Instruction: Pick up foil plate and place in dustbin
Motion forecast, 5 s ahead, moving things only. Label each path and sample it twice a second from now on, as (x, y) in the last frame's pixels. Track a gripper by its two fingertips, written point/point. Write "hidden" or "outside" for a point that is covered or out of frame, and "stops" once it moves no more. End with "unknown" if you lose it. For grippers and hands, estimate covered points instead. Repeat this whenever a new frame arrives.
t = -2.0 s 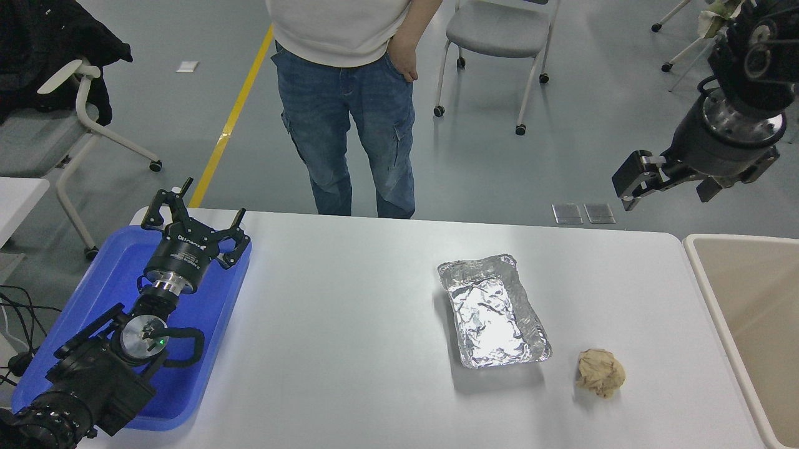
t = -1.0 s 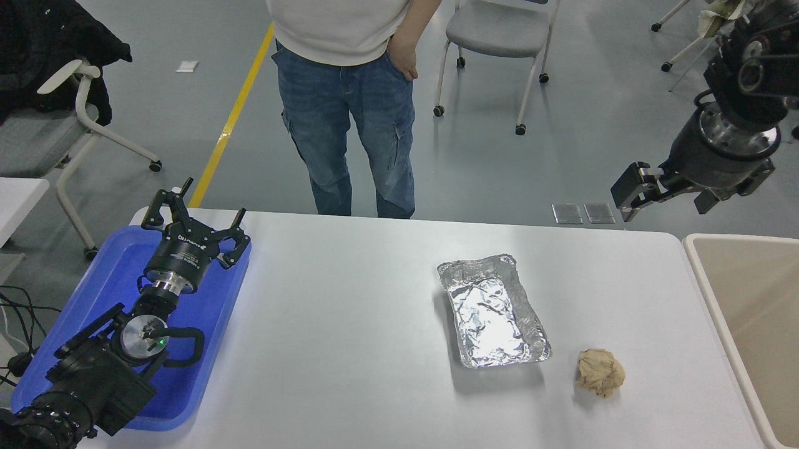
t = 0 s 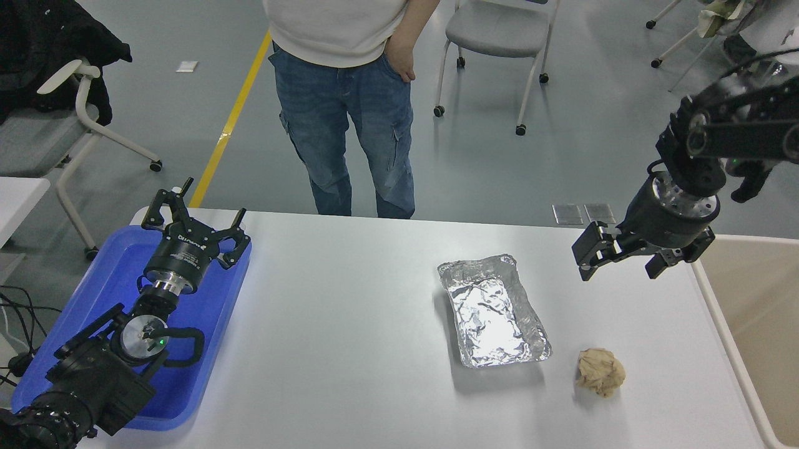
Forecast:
aluminium foil tray: (493, 312) (493, 312) (493, 312) (493, 312) (493, 311) (492, 308) (506, 295) (552, 260) (590, 219) (617, 194) (695, 205)
robot's right gripper: (587, 273)/(649, 272) (543, 277)/(596, 278) (511, 314)/(558, 309) (509, 315)/(554, 312) (521, 313)/(536, 313) (519, 329)/(519, 329) (534, 310)/(534, 310) (588, 277)/(588, 277) (634, 242)/(634, 242) (658, 208)/(658, 208) (737, 223)/(737, 223)

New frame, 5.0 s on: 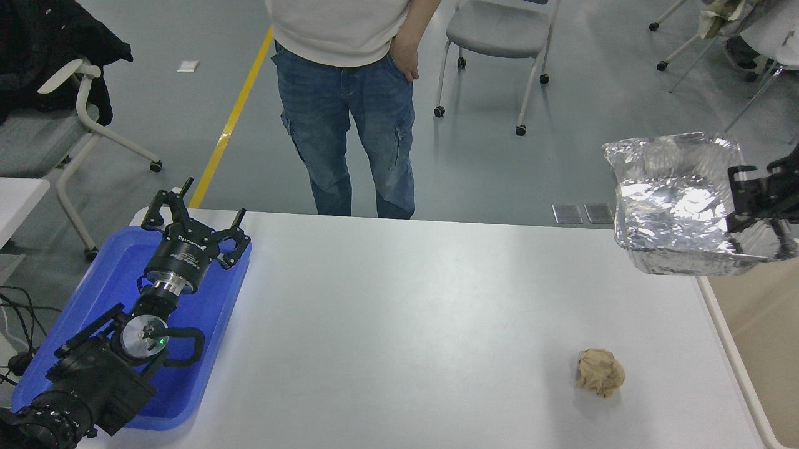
aluminium foil tray: (693, 205) (793, 224) hidden hidden (797, 328) (788, 367) (769, 405) hidden hidden hidden hidden
robot's right gripper: (733, 222)/(733, 222) outside outside outside outside outside outside outside (777, 324)/outside (740, 285)/outside (632, 242)/(702, 242)

